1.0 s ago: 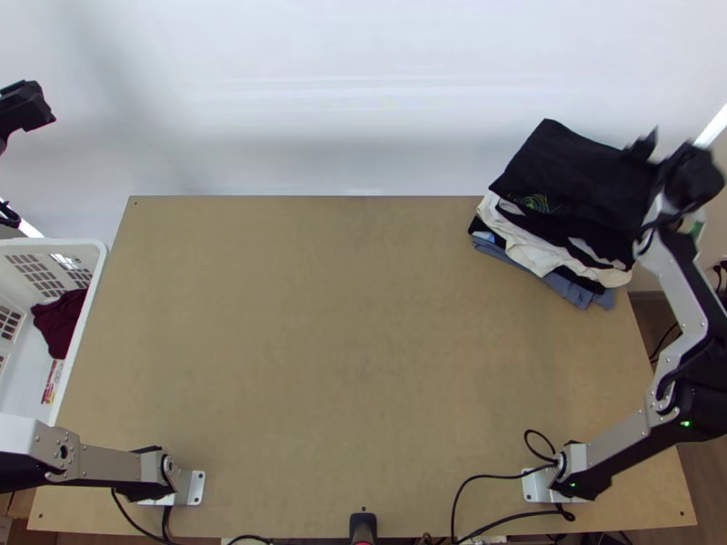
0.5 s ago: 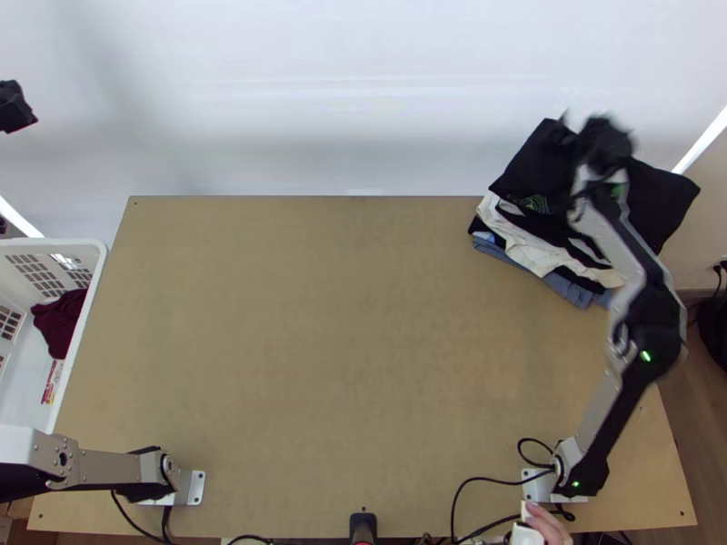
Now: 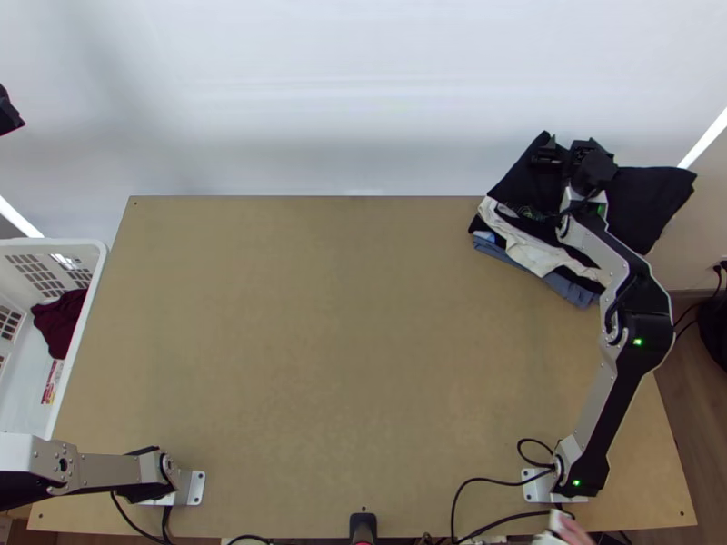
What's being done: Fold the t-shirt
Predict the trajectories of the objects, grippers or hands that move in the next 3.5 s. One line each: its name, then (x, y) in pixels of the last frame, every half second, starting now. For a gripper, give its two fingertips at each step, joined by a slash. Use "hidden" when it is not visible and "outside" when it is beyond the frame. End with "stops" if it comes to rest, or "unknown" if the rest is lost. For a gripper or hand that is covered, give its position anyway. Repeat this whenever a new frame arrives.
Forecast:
robot's left gripper: outside outside outside outside outside (41, 288)/(41, 288) (102, 320)/(102, 320) (134, 336)/(134, 336)
robot's right gripper: (578, 135)/(578, 135) (694, 113)/(694, 113) (682, 150)/(682, 150) outside outside (633, 263)/(633, 263) (571, 313)/(571, 313) (572, 326)/(572, 326)

